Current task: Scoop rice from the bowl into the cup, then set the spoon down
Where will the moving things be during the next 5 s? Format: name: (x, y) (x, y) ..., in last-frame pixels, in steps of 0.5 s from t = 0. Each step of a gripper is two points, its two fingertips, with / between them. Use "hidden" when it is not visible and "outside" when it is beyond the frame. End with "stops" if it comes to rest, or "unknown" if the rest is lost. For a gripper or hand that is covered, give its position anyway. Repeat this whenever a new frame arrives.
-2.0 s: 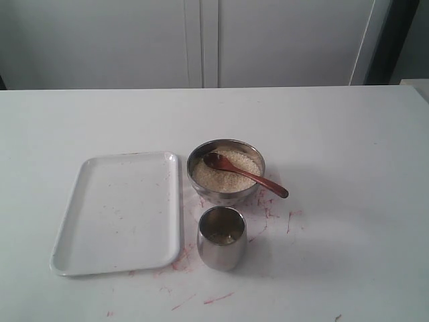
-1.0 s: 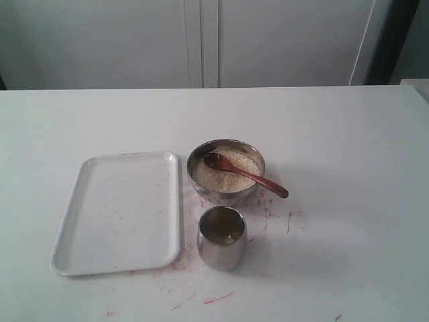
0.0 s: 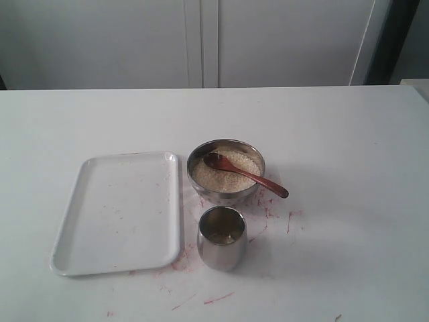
robot's right gripper: outside outside (296, 44)/(296, 44) (288, 81)/(288, 81) (275, 122)/(275, 122) (270, 153)/(270, 153) (259, 178)/(278, 156) (250, 187)/(274, 161) (250, 200)/(272, 175) (259, 205)/(279, 180) (259, 201)/(278, 177)

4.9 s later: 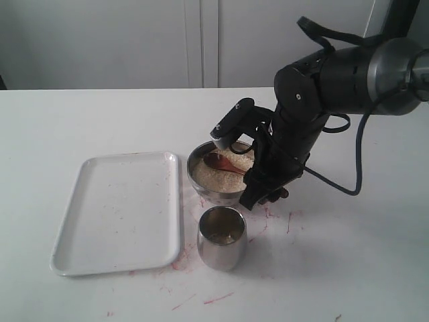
brown wooden spoon: (245, 174) (245, 174) (245, 174) (244, 177) (245, 176) (249, 162) (267, 146) (290, 131) (278, 148) (268, 163) (263, 169)
robot's right gripper: (259, 201)/(277, 177) (261, 198)/(276, 179) (261, 202)/(275, 183) (264, 197)/(272, 186) (268, 194)/(274, 185) (273, 184)/(279, 174) (297, 161)/(303, 151) (318, 139)/(320, 126) (307, 145)/(307, 131) (305, 159)/(304, 147) (299, 166)/(297, 153)

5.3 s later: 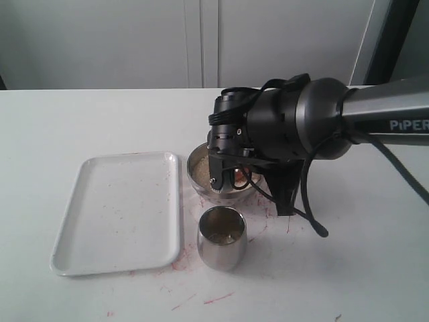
brown wooden spoon: (260, 172) (260, 173) (258, 170) (255, 166) (255, 163) (260, 170) (267, 180) (276, 194) (286, 209) (288, 214) (286, 204)
robot's right gripper: (297, 167)/(295, 155) (288, 181)/(290, 168) (285, 177)/(288, 165) (278, 193)/(283, 182) (275, 180)/(283, 171) (280, 198)/(288, 188) (297, 207)/(306, 197) (310, 222)/(319, 211) (319, 244)/(326, 231) (334, 237)/(338, 221) (332, 216)/(333, 200)

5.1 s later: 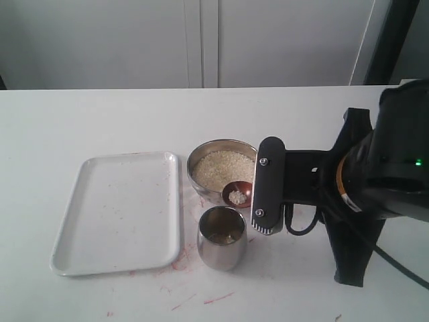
brown wooden spoon: (285, 202) (282, 200) (281, 200) (280, 201) (283, 201) (283, 202) (277, 203) (277, 203) (278, 203) (281, 204) (254, 162)
robot's right gripper: (332, 211)/(333, 194) (326, 202)/(325, 186) (324, 194)/(321, 178) (318, 181)/(312, 166) (319, 179)/(311, 164) (319, 167)/(311, 153) (310, 167)/(301, 153) (311, 168)/(302, 154) (312, 166)/(303, 152) (316, 169)/(307, 155) (303, 168)/(302, 152)

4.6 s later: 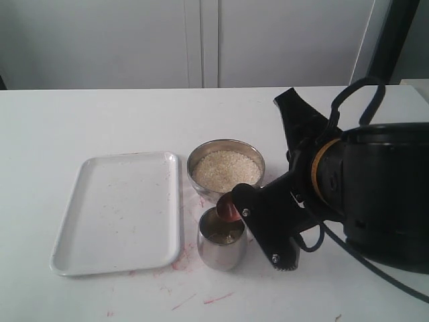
brown wooden spoon: (282, 205) (247, 152) (187, 80) (125, 18) (103, 37) (87, 73) (94, 140) (94, 183) (95, 196) (105, 197) (116, 198)
robot's right gripper: (316, 169)/(308, 155) (297, 168)/(299, 152) (205, 152)/(220, 145) (116, 7)/(141, 12) (102, 45)/(125, 46) (102, 109)/(121, 104) (110, 170)/(125, 162) (107, 211)/(121, 203) (104, 222)/(118, 216) (120, 232)/(133, 227) (125, 227)/(138, 225)

